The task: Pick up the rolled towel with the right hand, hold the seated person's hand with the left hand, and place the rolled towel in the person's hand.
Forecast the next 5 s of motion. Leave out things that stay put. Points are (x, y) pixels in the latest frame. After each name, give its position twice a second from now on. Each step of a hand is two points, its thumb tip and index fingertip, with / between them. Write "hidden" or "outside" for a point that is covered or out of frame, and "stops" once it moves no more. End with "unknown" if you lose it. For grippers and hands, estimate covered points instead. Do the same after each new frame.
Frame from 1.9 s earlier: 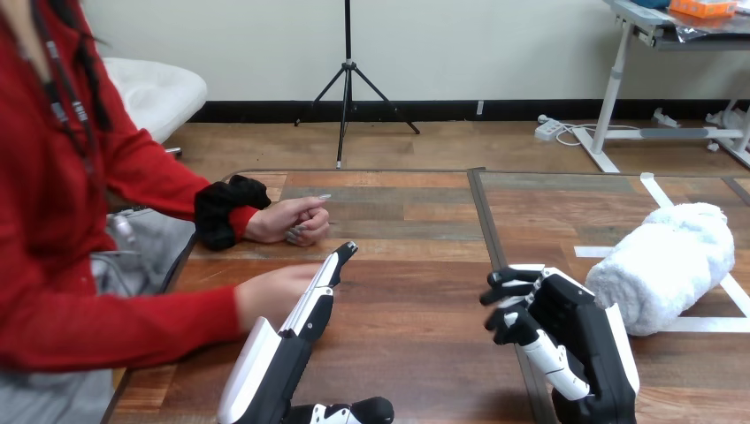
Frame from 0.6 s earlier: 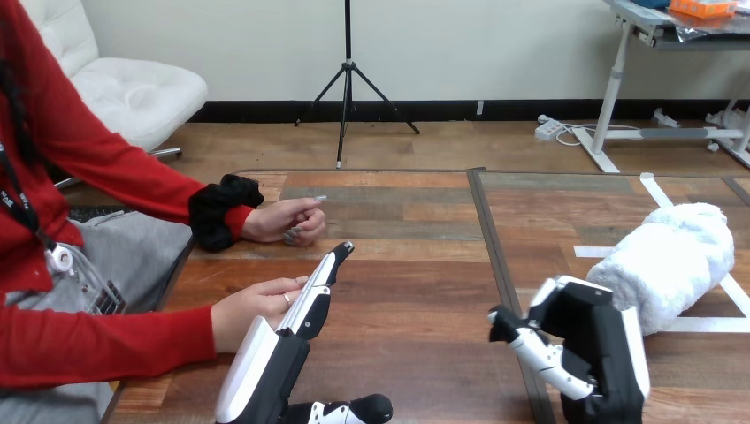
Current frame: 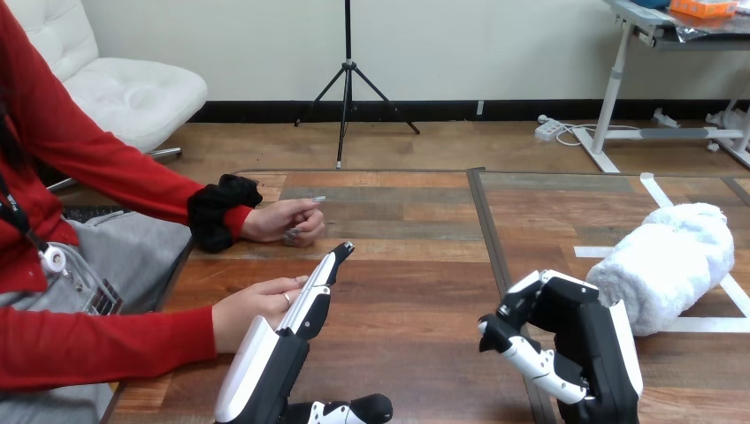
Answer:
right robot hand: (480, 326)/(498, 313) (469, 333)/(485, 296) (471, 332)/(485, 293) (469, 335)/(483, 293) (468, 336)/(483, 293) (467, 336)/(482, 293) (468, 336)/(483, 293) (473, 333)/(486, 291) (488, 325)/(497, 281) (509, 315)/(522, 264) (540, 302)/(565, 235)

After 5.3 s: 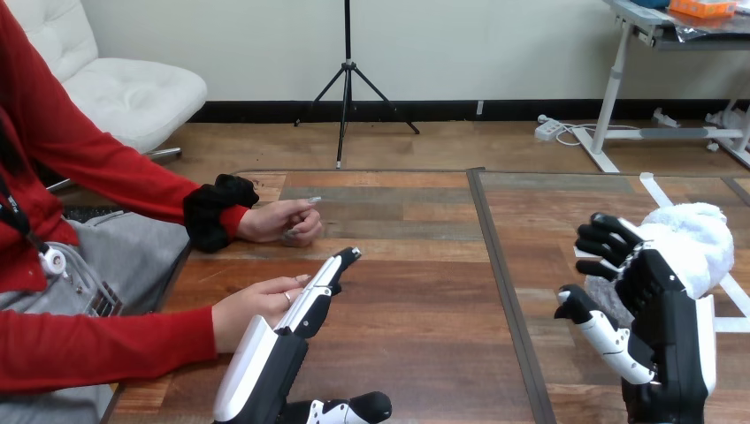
left robot hand: (388, 404)/(359, 251) (390, 406)/(364, 256) (392, 407)/(368, 259) stops
right robot hand: (559, 294)/(592, 218) (574, 293)/(617, 210) (596, 290)/(645, 207) (613, 283)/(665, 203) (624, 277)/(684, 202) (648, 271)/(722, 197) (660, 267)/(745, 201) (661, 264)/(744, 219) (658, 264)/(742, 237) (648, 264)/(735, 251) (641, 253)/(724, 250)

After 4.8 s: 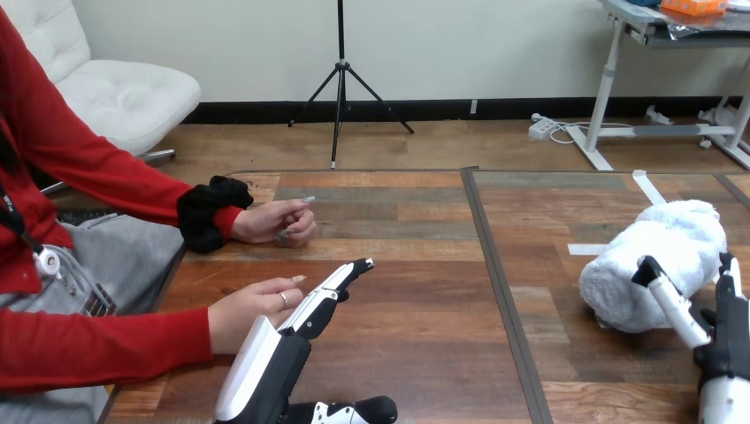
rolled white towel: (654, 265) (653, 265) (632, 263) (609, 260) (609, 261) (609, 261) (609, 261) (609, 261) (608, 259) (606, 255) (606, 252)
right robot hand: (641, 260)/(724, 255) (640, 242)/(724, 242) (626, 243)/(713, 240) (619, 255)/(684, 250) (616, 261)/(661, 260) (616, 261)/(656, 264) (616, 260)/(652, 264) (615, 260)/(650, 264) (616, 257)/(654, 260) (618, 252)/(663, 253) (622, 237)/(678, 248)

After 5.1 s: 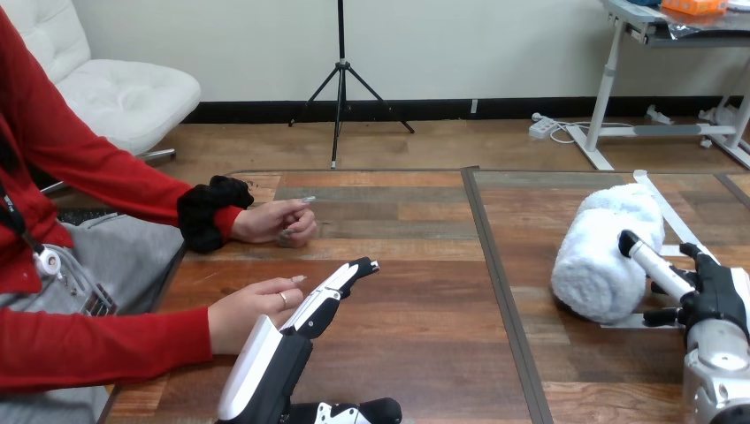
rolled white towel: (607, 252) (606, 249) (602, 246) (603, 244) (599, 243) (589, 243) (587, 242) (591, 244) (575, 239) (580, 242) (584, 245)
right robot hand: (623, 233)/(682, 247) (625, 218)/(684, 242) (621, 205)/(679, 235) (603, 201)/(661, 231) (588, 199)/(645, 231) (569, 204)/(631, 226) (548, 211)/(616, 207) (537, 219)/(604, 193) (533, 219)/(585, 180) (533, 228)/(575, 192) (533, 237)/(564, 204)

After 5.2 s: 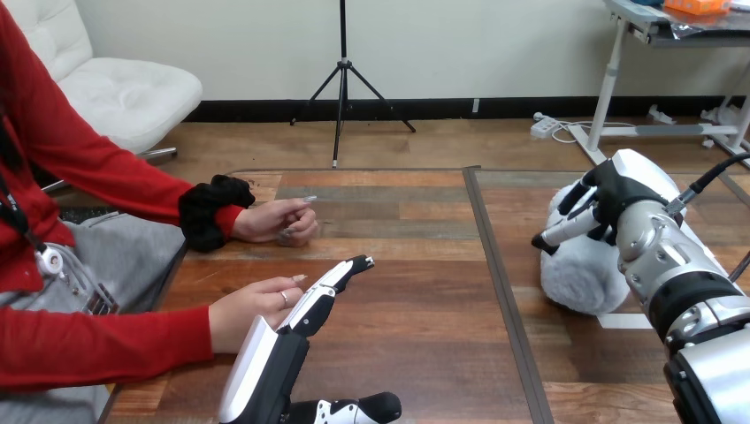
right robot hand: (533, 240)/(560, 208) (526, 233)/(552, 204) (519, 223)/(546, 196) (521, 211)/(554, 182) (523, 200)/(561, 169) (530, 172)/(582, 144) (545, 163)/(602, 132) (558, 150)/(632, 114) (562, 148)/(632, 139) (547, 180)/(610, 183) (536, 193)/(603, 191)

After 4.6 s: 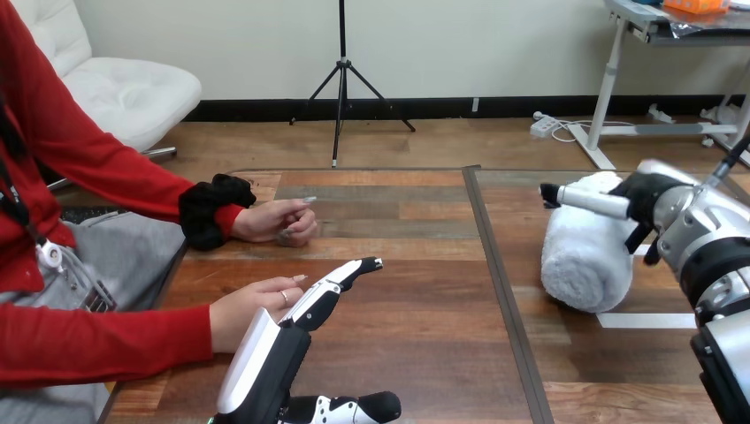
rolled white towel: (589, 242) (589, 242) (589, 241) (590, 241) (579, 244) (554, 250) (546, 250) (538, 248) (534, 247) (533, 249) (531, 255)
left robot hand: (397, 404)/(381, 262) (394, 404)/(380, 262) (391, 408)/(377, 264) (384, 412)/(368, 268) (381, 413)/(365, 268) (383, 414)/(368, 269) (386, 417)/(373, 272) (386, 418)/(374, 273) (383, 417)/(374, 271) stops
right robot hand: (543, 189)/(605, 193) (534, 194)/(602, 191) (531, 203)/(600, 195) (528, 215)/(597, 205) (521, 215)/(587, 206) (515, 228)/(563, 211) (510, 242)/(546, 213) (503, 248)/(529, 217) (501, 250)/(519, 219) (504, 253)/(519, 222) (504, 263)/(513, 226)

